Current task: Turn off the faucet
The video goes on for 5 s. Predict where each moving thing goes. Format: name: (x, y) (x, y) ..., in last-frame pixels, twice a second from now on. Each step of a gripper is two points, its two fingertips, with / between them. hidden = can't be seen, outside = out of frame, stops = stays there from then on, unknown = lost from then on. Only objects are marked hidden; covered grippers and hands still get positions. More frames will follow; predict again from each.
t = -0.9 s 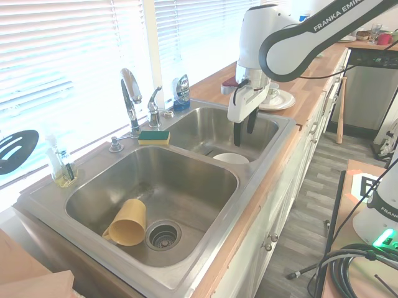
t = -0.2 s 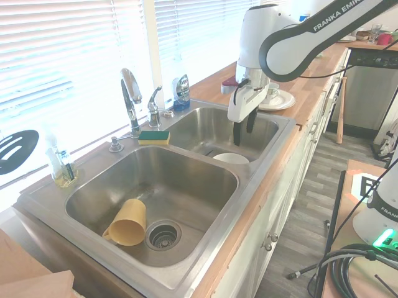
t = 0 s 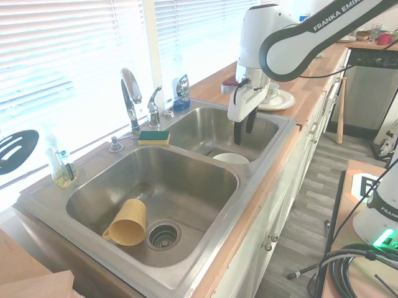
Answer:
robot gripper: (238, 144)/(249, 133) (240, 142)/(248, 135) (235, 130)/(238, 128) (196, 106)/(198, 105) (179, 99)/(181, 98) (168, 95)/(170, 95) (157, 92)/(159, 91) (156, 93)/(158, 93) (161, 99)/(163, 99) (162, 102)/(164, 102) (164, 109)/(166, 109)

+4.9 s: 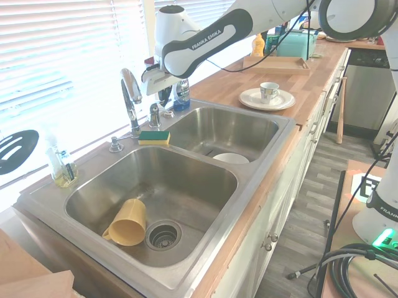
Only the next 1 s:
robot gripper: (163, 106)/(165, 106) (169, 121)/(170, 120) (197, 126)/(198, 125)

